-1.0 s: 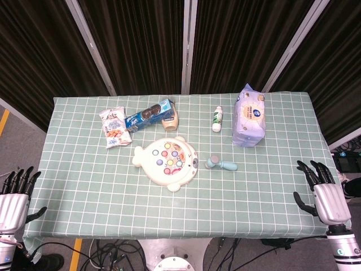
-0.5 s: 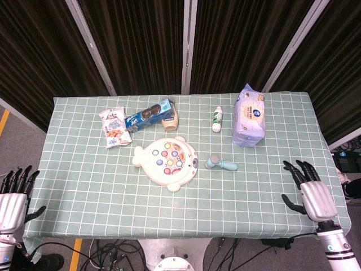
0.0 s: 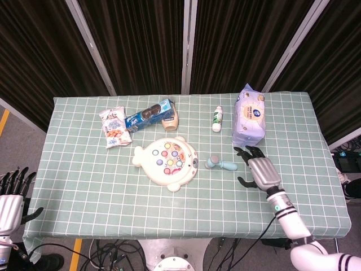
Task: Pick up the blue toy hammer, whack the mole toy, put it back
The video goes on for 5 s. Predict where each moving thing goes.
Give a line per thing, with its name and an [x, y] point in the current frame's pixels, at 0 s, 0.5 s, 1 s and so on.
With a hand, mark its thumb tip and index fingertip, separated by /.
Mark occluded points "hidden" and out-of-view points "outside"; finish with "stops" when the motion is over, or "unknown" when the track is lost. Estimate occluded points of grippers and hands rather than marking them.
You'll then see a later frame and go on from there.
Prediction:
blue toy hammer: [220, 164] [220, 164] [220, 164] [220, 164] [219, 164] [219, 165] [190, 160] [186, 158] [183, 156] [187, 151] [186, 150]
left robot hand: [42, 208]/[36, 173] [41, 209]/[34, 173] [41, 209]/[33, 174] [41, 210]/[33, 174] [40, 210]/[32, 174] [38, 211]/[30, 174] [37, 211]/[29, 175] [37, 212]/[28, 176] stops
right robot hand: [238, 178]/[234, 148] [220, 169]/[217, 153] [217, 168]/[216, 155] [217, 167]/[217, 156] [216, 167]/[216, 157] [217, 168]/[215, 156] [188, 164]/[186, 153] [185, 161]/[182, 151] [181, 159]/[179, 149] [184, 153]/[182, 144] [184, 153]/[182, 144]

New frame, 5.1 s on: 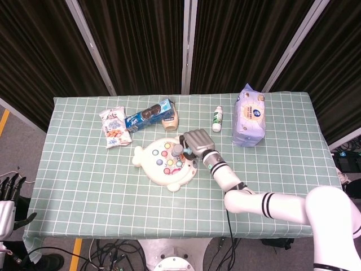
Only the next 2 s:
blue toy hammer: [186, 150] [214, 158] [220, 162] stops
right robot hand: [184, 154]/[182, 145] [210, 161]/[209, 152] [217, 165]/[216, 156] [217, 164]/[214, 154] [218, 168]/[213, 155]

